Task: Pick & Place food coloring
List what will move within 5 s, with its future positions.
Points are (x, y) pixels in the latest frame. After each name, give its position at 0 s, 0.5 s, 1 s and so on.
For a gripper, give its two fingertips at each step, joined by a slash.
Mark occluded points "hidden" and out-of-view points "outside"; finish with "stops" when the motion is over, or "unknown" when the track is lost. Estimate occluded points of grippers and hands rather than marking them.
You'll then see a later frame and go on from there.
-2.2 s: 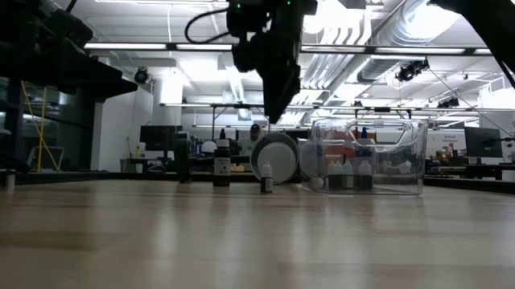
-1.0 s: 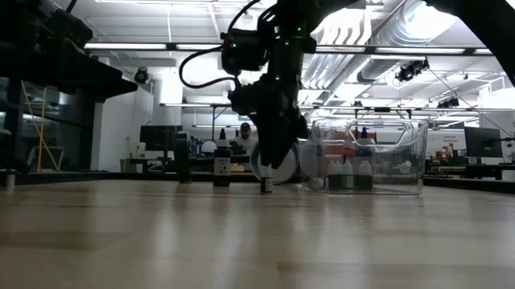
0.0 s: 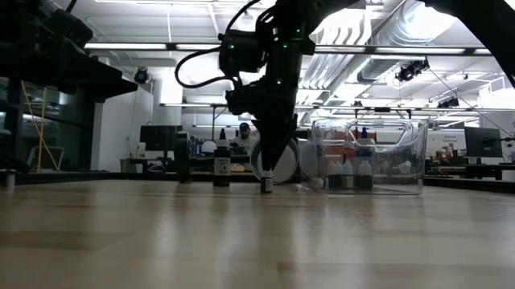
small dropper bottle with white label: (266, 177) (266, 177) (266, 177) (266, 177) (264, 177) (254, 148) (256, 85) (319, 75) (364, 113) (375, 149) (376, 162)
robot's right gripper: (267, 170)/(270, 170) (265, 170)/(269, 169) (267, 178)/(270, 177) (266, 177)/(268, 176) (267, 177)/(268, 177) (252, 162)/(253, 163) (250, 76)/(252, 77) (322, 64)/(324, 65) (369, 111)/(372, 112) (379, 150)/(382, 151) (380, 166)/(383, 166)

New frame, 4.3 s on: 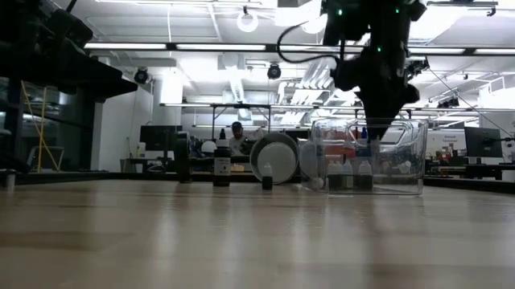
small dropper bottle with white label: (374, 144) (375, 157) (376, 169) (377, 175) stops
robot's right gripper: (373, 139)/(376, 139) (382, 157)/(385, 157) (377, 171)/(380, 171) (376, 171)/(380, 170) (375, 171)/(380, 170) (372, 168)/(381, 166) (353, 122)/(360, 124) (313, 66)/(318, 72) (279, 61)/(282, 67) (266, 92)/(268, 97) (263, 118)/(267, 121)

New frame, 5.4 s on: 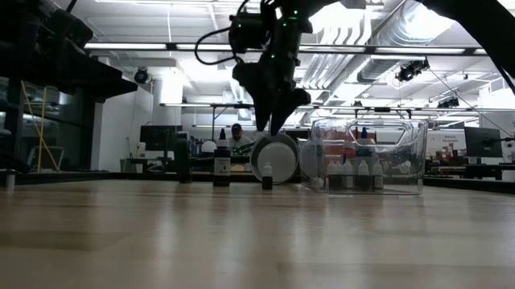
small dark dropper bottle: (267, 177) (267, 177) (267, 177) (267, 177) (267, 177) (267, 177) (267, 177) (268, 172) (293, 124) (318, 75) (353, 109)
robot's right gripper: (261, 130)/(272, 134) (260, 157)/(274, 159) (265, 164)/(278, 165) (262, 165)/(276, 165) (258, 169)/(273, 170) (260, 171)/(273, 172) (265, 171)/(270, 171) (267, 166)/(270, 166) (264, 103)/(266, 104) (317, 69)/(319, 70) (361, 98)/(363, 99)

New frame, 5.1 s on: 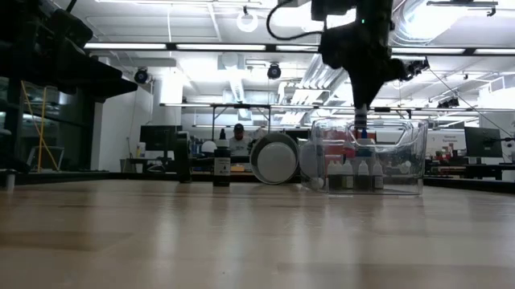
small dark dropper bottle: (360, 116) (351, 146) (346, 167) (344, 174) stops
robot's right gripper: (360, 108)/(362, 109) (356, 136)/(359, 137) (344, 169)/(348, 170) (341, 170)/(347, 171) (339, 171)/(349, 171) (325, 142)/(339, 145) (293, 74)/(303, 82) (266, 54)/(274, 62) (239, 74)/(246, 79) (226, 95)/(233, 99) (209, 120)/(219, 123)

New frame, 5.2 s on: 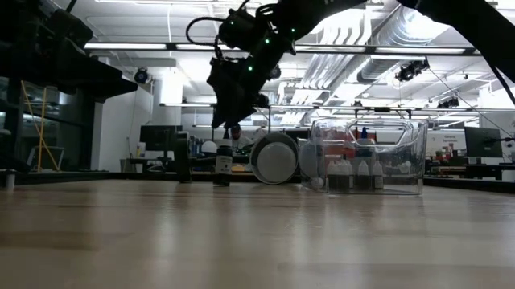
large black food coloring bottle: (224, 158) (220, 159) (220, 159) (220, 159) (220, 159) (221, 158) (214, 134) (234, 94) (282, 61) (350, 68) (371, 92)
robot's right gripper: (214, 130)/(225, 130) (217, 134)/(228, 135) (213, 140)/(225, 141) (213, 141)/(223, 142) (215, 144)/(221, 145) (216, 145)/(222, 146) (213, 126)/(219, 127) (218, 78)/(224, 80) (274, 38)/(281, 41) (348, 51)/(355, 56) (367, 70)/(373, 75)

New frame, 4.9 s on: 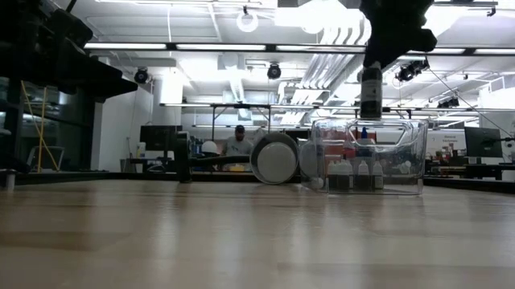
large black food coloring bottle: (372, 87) (367, 111) (363, 135) (358, 159) stops
robot's right gripper: (365, 67)/(371, 71) (380, 101)/(386, 104) (372, 128)/(379, 129) (351, 141)/(359, 142) (350, 144)/(362, 145) (357, 129)/(370, 131) (367, 87)/(378, 96) (386, 69)/(391, 80) (389, 52)/(388, 53) (398, 48)/(398, 48) (406, 21)/(406, 21)

